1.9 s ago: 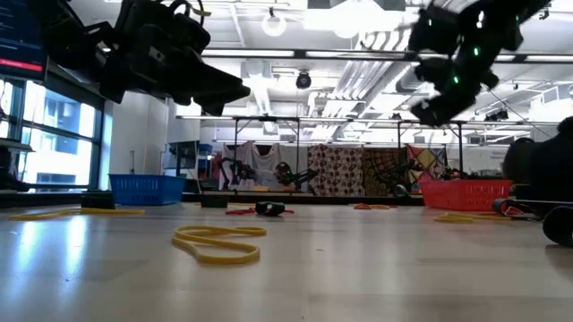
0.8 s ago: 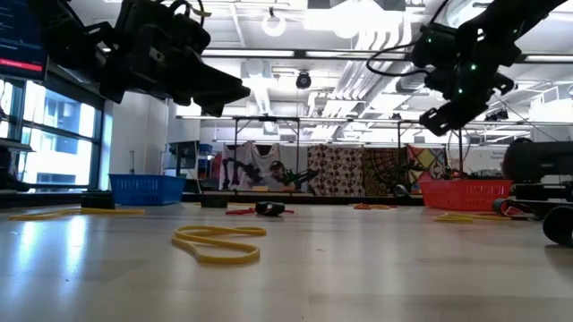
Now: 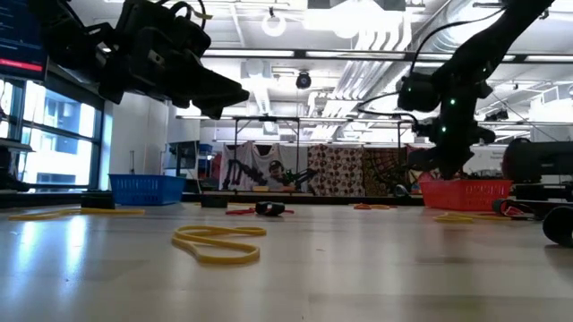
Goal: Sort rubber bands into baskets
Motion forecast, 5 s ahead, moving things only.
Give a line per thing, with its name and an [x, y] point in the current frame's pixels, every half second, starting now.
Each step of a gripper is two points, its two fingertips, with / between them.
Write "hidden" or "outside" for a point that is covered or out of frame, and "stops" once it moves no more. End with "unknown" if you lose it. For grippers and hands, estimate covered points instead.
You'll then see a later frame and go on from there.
robot's left gripper: [248, 96]/[241, 90] [248, 96]/[241, 90] [248, 96]/[241, 90] [248, 97]/[241, 91] [250, 100]/[244, 95] [235, 101]/[232, 99] [153, 73]/[153, 73] outside outside outside outside
robot's right gripper: [446, 181]/[446, 181] [437, 190]/[437, 190] [428, 190]/[438, 190] [421, 178]/[430, 177] [383, 139]/[383, 139] [356, 129]/[356, 129] [361, 127]/[361, 127] stops

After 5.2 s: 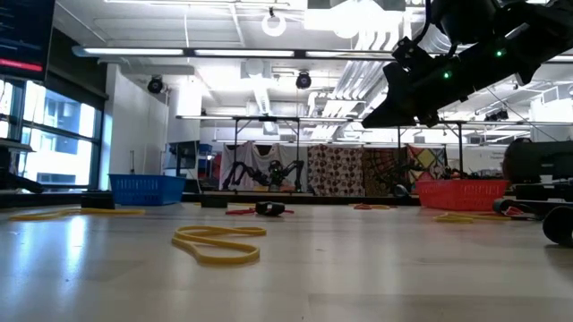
robot's right gripper: [362, 126]/[362, 126] [363, 128]/[363, 128] [363, 128]/[363, 128] [362, 129]/[362, 129] [350, 108]/[350, 108] [347, 97]/[347, 97] [347, 98]/[347, 98] [347, 99]/[347, 99] [349, 103]/[349, 103] stops

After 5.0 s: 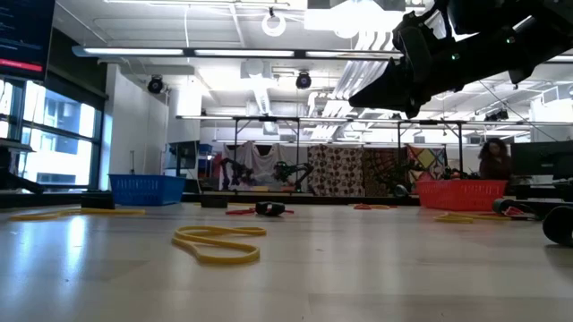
yellow rubber band: hidden hidden hidden hidden hidden [176, 54] [233, 59] [249, 68] [252, 78] [259, 81] [281, 63]
robot's left gripper: outside outside outside outside outside outside outside [259, 19]/[259, 19] [259, 20]/[259, 20] [259, 18]/[259, 18] [260, 18]/[258, 12]
robot's right gripper: [349, 103]/[349, 103] [349, 103]/[349, 103] [349, 104]/[349, 104] [349, 105]/[349, 105] [350, 106]/[350, 106] [351, 96]/[351, 96] [348, 69]/[348, 71] [289, 43]/[293, 63] [235, 27]/[245, 50] [238, 37]/[243, 47] [246, 45]/[246, 45]

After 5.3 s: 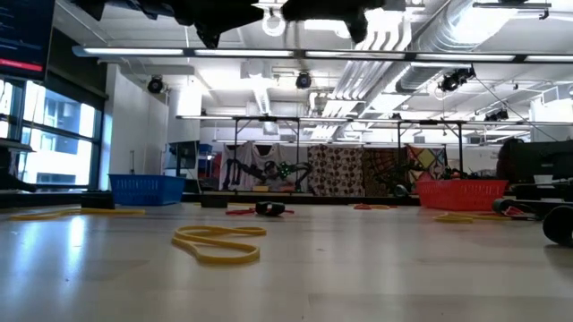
robot's left gripper: [263, 14]/outside [267, 5]/outside [268, 12]/outside [268, 21]/[267, 8] [268, 22]/[267, 10] [268, 25]/[266, 13] [267, 28]/[266, 16] [267, 28]/[266, 16] [266, 31]/[265, 19] [266, 31]/[265, 20] [223, 39]/[215, 28]
robot's right gripper: [284, 16]/[284, 16] outside outside outside outside outside outside outside outside outside outside

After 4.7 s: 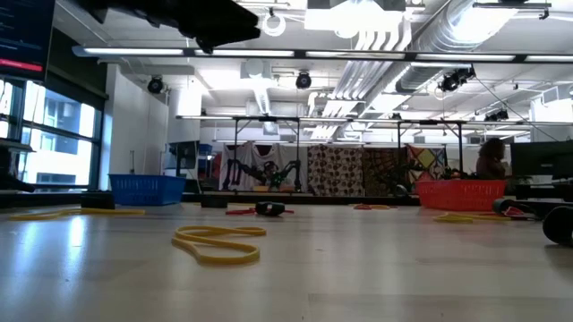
red rubber band: [258, 211] [258, 211] [258, 211] [258, 211] [258, 211] [258, 211] [259, 211] [262, 190] [267, 135] [262, 129] [269, 125]
robot's left gripper: [259, 32]/[257, 22] [206, 57]/[197, 46] [203, 96]/[203, 96] [221, 129]/[221, 129] [234, 176]/[234, 176] [227, 210]/[228, 213] [231, 213]/[232, 214] [233, 174]/[233, 174] [260, 105]/[260, 105] [263, 98]/[263, 98] [264, 98]/[265, 96]
robot's right gripper: outside outside [435, 124]/[435, 124] [349, 114]/[349, 114] [344, 133]/[344, 133] [340, 132]/[340, 132] [340, 131]/[340, 131] [335, 127]/[336, 127] [282, 106]/[291, 110] [259, 117]/[268, 116] [270, 113]/[271, 113]

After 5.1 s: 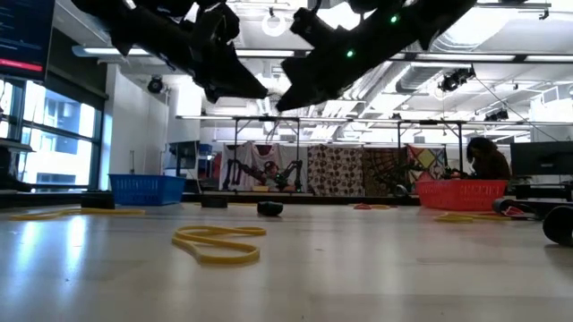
red rubber band: [271, 123] [340, 126] [409, 129] [439, 139] [442, 155] [445, 171] hidden hidden hidden hidden hidden
robot's left gripper: [266, 95]/[266, 92] [269, 78]/[269, 71] [266, 76]/[265, 68] [266, 76]/[265, 68] [266, 76]/[265, 68] [266, 76]/[265, 68] [266, 77]/[265, 69] [264, 82]/[264, 75] [260, 70]/[256, 66] [260, 58]/[259, 57] [259, 56]/[258, 55]
robot's right gripper: [278, 109]/[278, 109] [347, 87]/[347, 87] [429, 91]/[429, 91] [450, 150]/[450, 150] [453, 178]/[454, 178] [446, 167]/[456, 162] [418, 136]/[418, 136] [479, 141]/[479, 139] [516, 187]/[510, 180] [517, 220]/[514, 212] [501, 205]/[501, 205]

